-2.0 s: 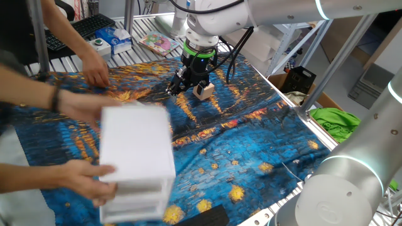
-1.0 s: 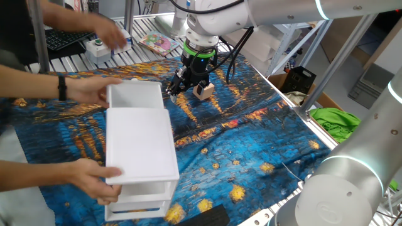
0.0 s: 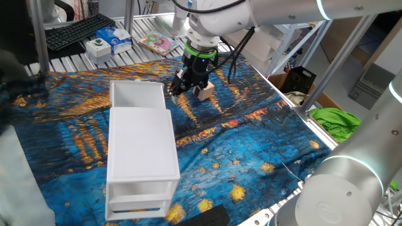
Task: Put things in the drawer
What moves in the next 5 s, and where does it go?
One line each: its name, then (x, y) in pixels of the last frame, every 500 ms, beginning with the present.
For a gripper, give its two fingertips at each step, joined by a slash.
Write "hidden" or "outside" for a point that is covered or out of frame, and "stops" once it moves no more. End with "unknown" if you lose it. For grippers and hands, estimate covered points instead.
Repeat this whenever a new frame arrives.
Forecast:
gripper: (175, 101)/(196, 95) (180, 102)/(189, 99) (184, 101)/(184, 101) (187, 100)/(187, 100) (188, 97)/(189, 97) (186, 95)/(193, 92) (185, 90)/(193, 86) (186, 85)/(194, 82) (189, 93)/(199, 88) stops

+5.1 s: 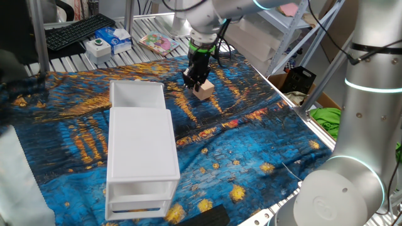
gripper: (190, 93)/(196, 90) (193, 92)/(193, 92) (193, 91)/(193, 91) (193, 91)/(193, 91) (194, 92)/(194, 92) (193, 91)/(193, 91) (193, 91)/(193, 91) (192, 88)/(195, 87) (190, 87)/(198, 84) (187, 84)/(204, 76) (188, 82)/(205, 74)

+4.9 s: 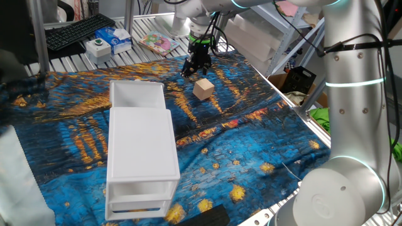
gripper: (187, 82)/(204, 74) (189, 82)/(205, 74) (190, 82)/(203, 76) (191, 82)/(203, 76) (192, 82)/(202, 78) (191, 82)/(203, 77) (191, 82)/(203, 76) (192, 81)/(202, 77) (193, 80)/(202, 76) (193, 80)/(202, 75) (197, 79)/(199, 78)

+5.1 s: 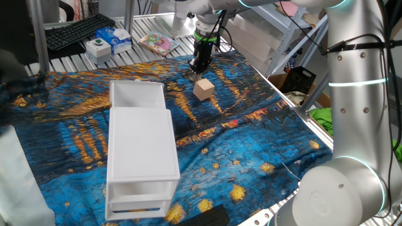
gripper: (197, 79)/(198, 78) (197, 78)/(197, 78) (198, 78)/(198, 78) (197, 78)/(197, 78) (198, 78)/(198, 78) (198, 78)/(199, 77) (199, 78)/(204, 76) (198, 80)/(209, 74) (196, 82)/(211, 75) (197, 85)/(209, 79) (197, 86)/(209, 80)

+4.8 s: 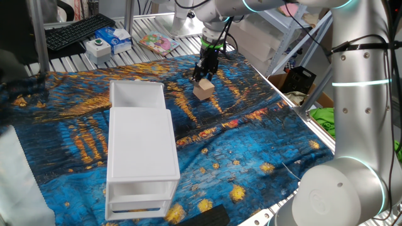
wooden cube: (203, 89) (203, 89) (203, 89) (204, 88) (204, 87) (202, 85) (198, 81) (194, 81) (193, 83) stops
gripper: (197, 86)/(209, 80) (197, 86)/(209, 80) (199, 87)/(208, 82) (199, 86)/(208, 81) (198, 84)/(207, 80) (195, 81)/(206, 77) (191, 77)/(203, 74) (187, 77)/(201, 74) (184, 79)/(199, 76) stops

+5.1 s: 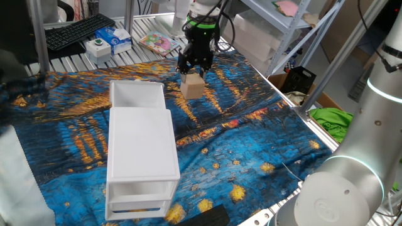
wooden cube: (192, 86) (192, 86) (192, 86) (192, 86) (192, 86) (188, 75) (180, 70) (167, 74) (156, 77) (149, 88) (146, 95)
gripper: (185, 81)/(200, 79) (185, 82)/(199, 79) (185, 82)/(198, 78) (186, 83)/(199, 78) (185, 80)/(198, 76) (180, 69)/(194, 66) (170, 66)/(186, 63) (154, 66)/(173, 65) (141, 75)/(161, 75) (137, 85)/(157, 85) (136, 90)/(155, 90)

